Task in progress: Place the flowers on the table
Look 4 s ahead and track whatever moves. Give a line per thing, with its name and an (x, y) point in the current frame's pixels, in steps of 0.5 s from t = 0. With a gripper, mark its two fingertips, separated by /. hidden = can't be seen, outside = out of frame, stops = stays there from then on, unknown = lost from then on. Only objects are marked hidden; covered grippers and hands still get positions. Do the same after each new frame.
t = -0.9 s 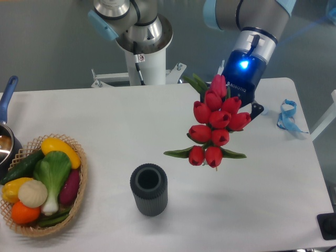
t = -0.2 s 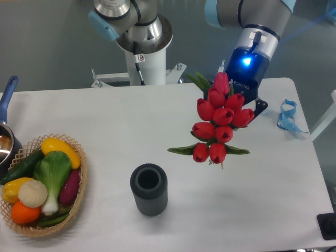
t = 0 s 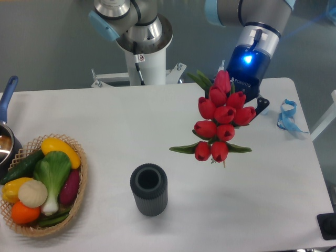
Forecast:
red tulip bouquet: (221, 120) (224, 125) (220, 142) (224, 157) (227, 169) (226, 173) (218, 168) (215, 165) (215, 165)
gripper: (227, 136)/(210, 129) (240, 133)/(223, 129) (239, 141)/(223, 138) (242, 154)/(229, 148) (244, 168)/(233, 162) (240, 173)/(228, 167) (241, 168)/(218, 153) (250, 151)/(226, 135) (279, 111)/(252, 90)

